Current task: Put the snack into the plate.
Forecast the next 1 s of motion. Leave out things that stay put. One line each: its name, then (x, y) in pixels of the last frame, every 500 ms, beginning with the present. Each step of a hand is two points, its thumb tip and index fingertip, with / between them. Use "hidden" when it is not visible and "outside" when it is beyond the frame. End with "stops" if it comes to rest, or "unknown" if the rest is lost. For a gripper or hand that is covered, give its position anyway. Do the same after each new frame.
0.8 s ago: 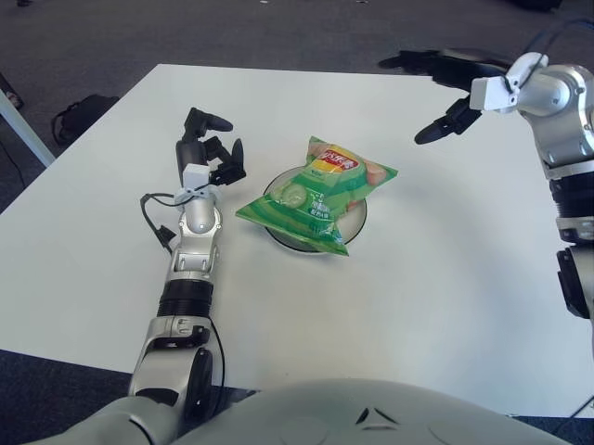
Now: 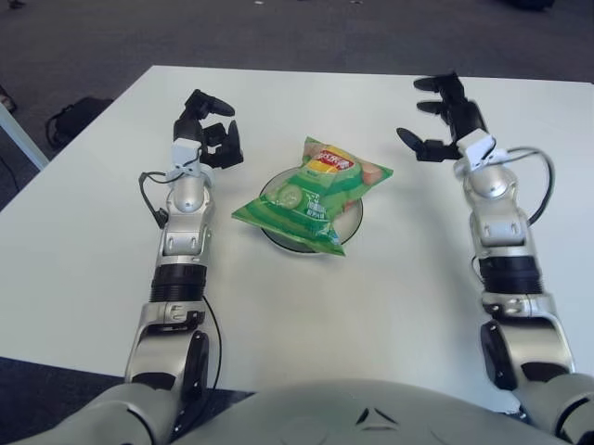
left robot hand: (233, 121)/(234, 113) (235, 119)/(234, 113) (248, 116)/(249, 109)
right robot hand: (397, 130)/(414, 84) (416, 121)/(423, 108) (425, 129)/(425, 124)

